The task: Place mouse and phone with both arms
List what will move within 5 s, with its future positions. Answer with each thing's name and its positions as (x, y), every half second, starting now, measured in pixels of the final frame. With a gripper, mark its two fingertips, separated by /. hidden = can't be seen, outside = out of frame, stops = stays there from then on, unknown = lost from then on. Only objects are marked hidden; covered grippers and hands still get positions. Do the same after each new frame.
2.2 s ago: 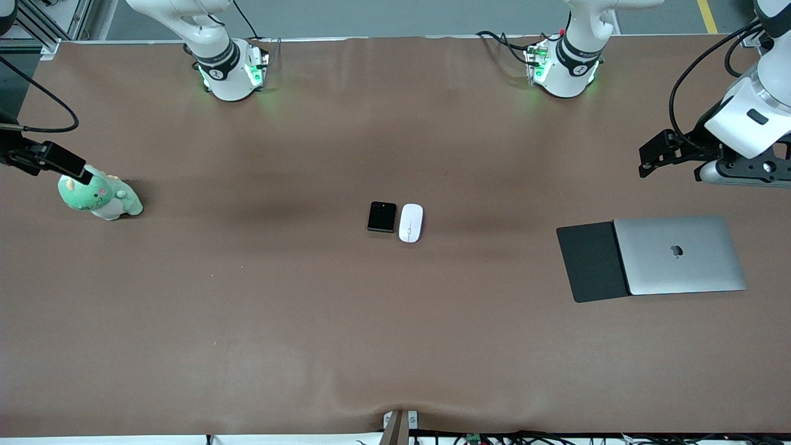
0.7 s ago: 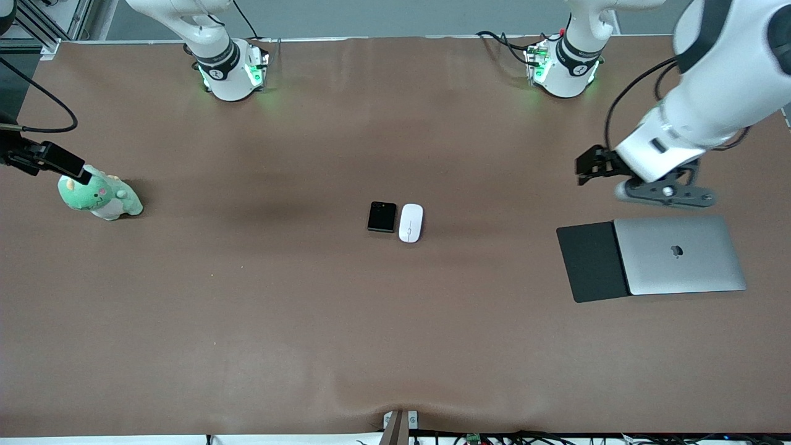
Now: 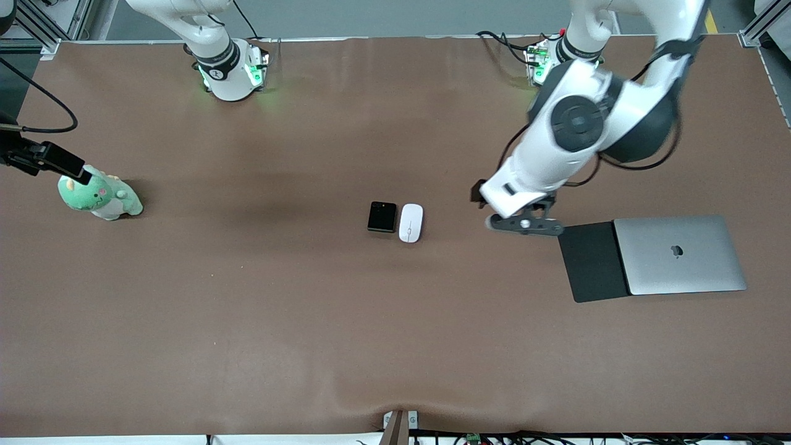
robot's left gripper: (479, 207)/(520, 211) (438, 214)/(473, 218) (413, 216)/(446, 218) (402, 219)/(434, 220) (401, 224)/(433, 225) (399, 224)/(431, 226) (398, 225)/(429, 226) (395, 222)/(426, 224) (396, 223)/(427, 224) (402, 226)/(422, 226) (410, 227)/(430, 225)

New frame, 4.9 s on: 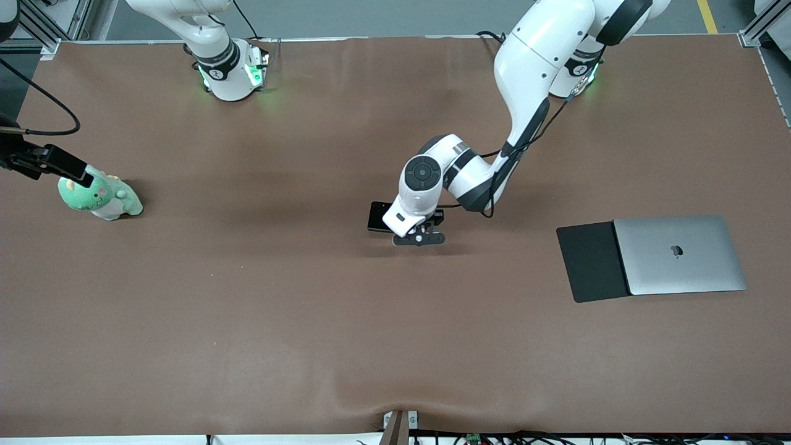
white computer mouse: hidden hidden (528, 237) (571, 243) (585, 255) (587, 260) stops
small black phone: (382, 216) (382, 216) (382, 216) (382, 216) (382, 216) (382, 216) (382, 216) (382, 216) hidden hidden (246, 223)
robot's left gripper: (405, 226)/(425, 226) (447, 232)/(468, 229) (513, 239)/(535, 236) (566, 248)/(589, 246) (577, 259)/(598, 257) (580, 265)/(601, 263) (584, 267)/(604, 265) (582, 270)/(614, 267) (585, 267)/(623, 265) (565, 245)/(606, 245) (574, 214)/(619, 214)
robot's right gripper: (42, 175)/(89, 182) (136, 191)/(183, 188) (239, 223)/(279, 215) (326, 222)/(361, 220) (367, 216)/(398, 217) (365, 218)/(397, 218) (365, 216)/(395, 216) (365, 217)/(396, 218) (369, 216)/(394, 217) (316, 215)/(344, 220) (224, 218)/(255, 221)

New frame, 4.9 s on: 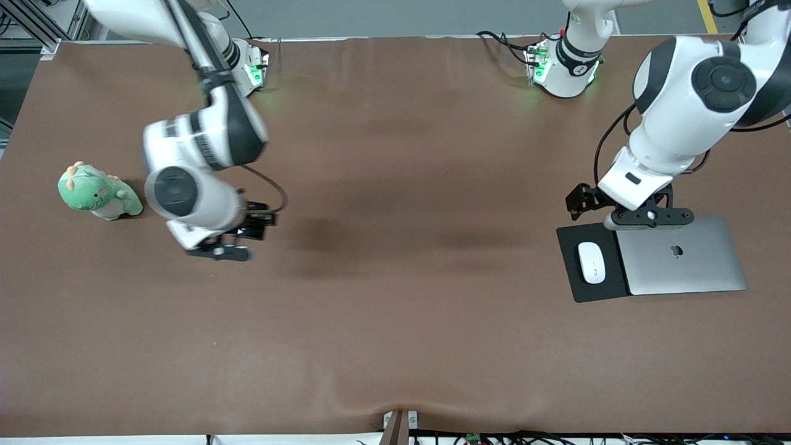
small black phone: (251, 222) (205, 225) (164, 227) (153, 224) (158, 217) (161, 215) (165, 213) stops
robot's left gripper: (575, 217)/(619, 216) (584, 190)/(632, 192) (586, 167)/(635, 170) (591, 168)/(641, 171) (584, 164)/(635, 167) (590, 165)/(641, 168) (596, 166)/(647, 168) (606, 166)/(659, 168) (600, 157)/(654, 160) stops
robot's right gripper: (235, 217)/(266, 221) (170, 217)/(200, 221) (156, 227)/(184, 229) (138, 224)/(165, 225) (144, 216)/(169, 216) (151, 215)/(176, 214) (153, 212)/(178, 211) (154, 211)/(178, 211) (151, 211)/(179, 210) (131, 213)/(162, 211) (102, 222)/(140, 221)

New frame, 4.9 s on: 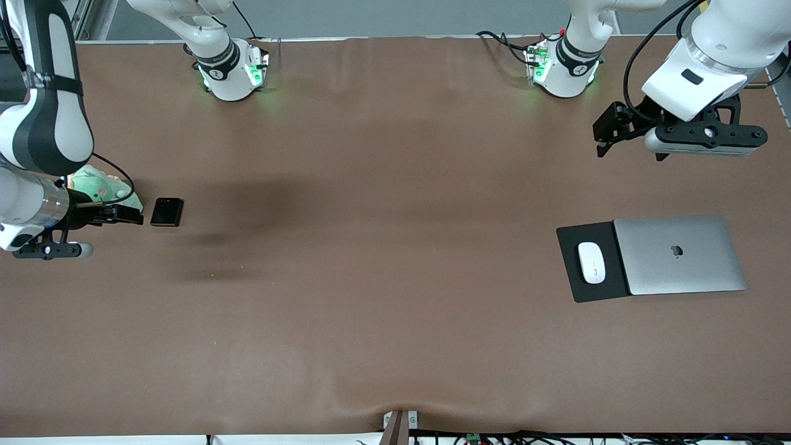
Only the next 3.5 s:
robot's left gripper: (600, 154)/(655, 157) (600, 154)/(655, 157) (600, 155)/(654, 158) (601, 155)/(655, 158) (614, 158)/(669, 160) (633, 157)/(689, 156) (653, 153)/(710, 156) (649, 151)/(704, 154)
robot's right gripper: (102, 222)/(140, 220) (109, 224)/(151, 225) (70, 209)/(118, 212) (31, 174)/(80, 180) stops

